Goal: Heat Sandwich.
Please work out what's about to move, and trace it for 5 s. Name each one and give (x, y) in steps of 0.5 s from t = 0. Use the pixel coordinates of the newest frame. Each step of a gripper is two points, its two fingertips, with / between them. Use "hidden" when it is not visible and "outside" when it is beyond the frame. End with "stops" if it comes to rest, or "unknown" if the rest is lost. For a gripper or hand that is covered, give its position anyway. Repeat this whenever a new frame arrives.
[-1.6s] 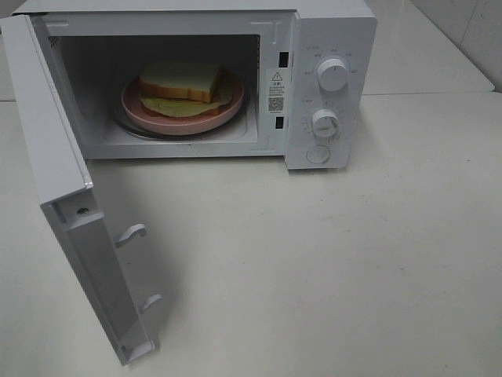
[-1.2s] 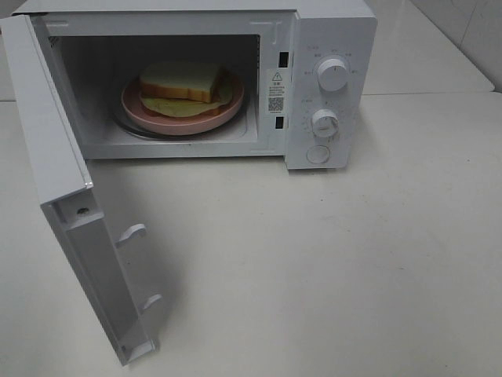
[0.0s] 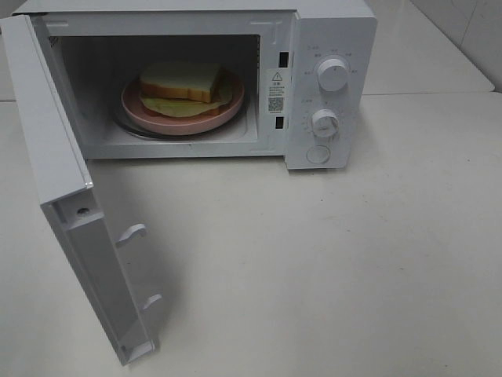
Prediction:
microwave door: (72, 181) (72, 181) (72, 181) (72, 181) (72, 181) (72, 181) (72, 181) (72, 181) (72, 181) (72, 181) (102, 159)

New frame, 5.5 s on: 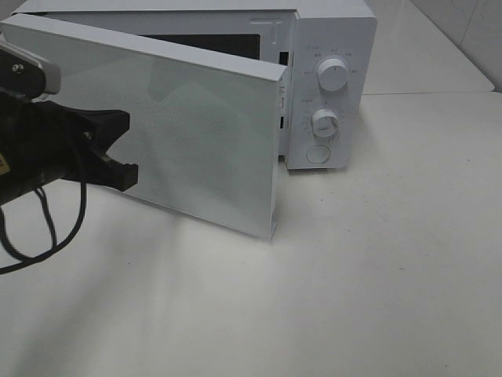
microwave door: (152, 124) (155, 112) (158, 100) (158, 97) stops
left gripper: (123, 115)/(128, 123) (169, 93)/(175, 99) (215, 71)/(223, 75) (237, 69)/(245, 73) (253, 66)/(261, 69) (256, 67)/(264, 70) (239, 127)/(242, 134) (222, 187)/(220, 198) (205, 247)/(198, 262) (112, 235)/(103, 251) outside

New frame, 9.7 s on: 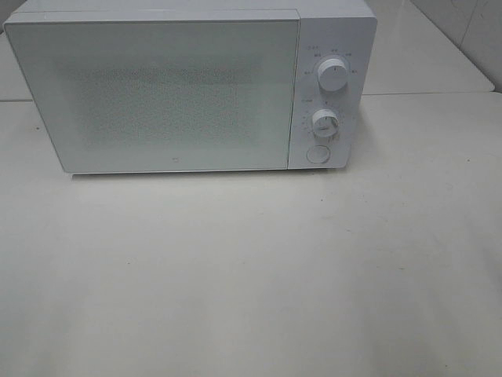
right gripper: outside outside (461, 89)/(468, 77) (411, 118)/(439, 118) (360, 143)/(405, 145) (322, 143)/(370, 142) (304, 129)/(351, 129) (300, 125)/(345, 124) (306, 123)/(340, 123) (311, 121)/(337, 122) (311, 120)/(337, 123)

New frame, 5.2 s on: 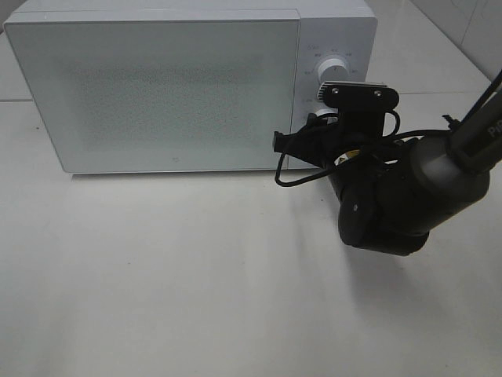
right gripper: (311, 119)/(337, 124) (315, 113)/(335, 130) (321, 110)/(329, 134) (326, 109)/(324, 136) (329, 109)/(321, 137) (329, 108)/(321, 138) (330, 106)/(323, 144) (329, 108)/(321, 150) (324, 113)/(310, 149) (318, 118)/(298, 147) (276, 174)/(283, 148)

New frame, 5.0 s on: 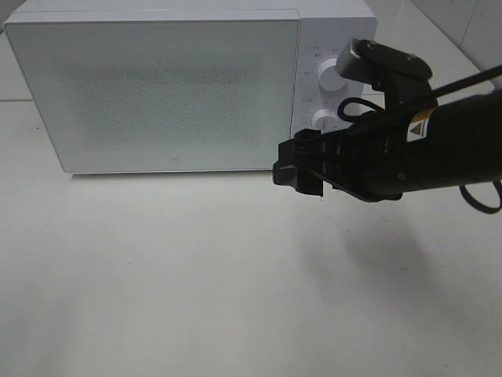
right gripper: (276, 174)/(283, 148) (329, 244)/(324, 228) (438, 227)/(429, 203) outside outside outside outside outside outside outside outside

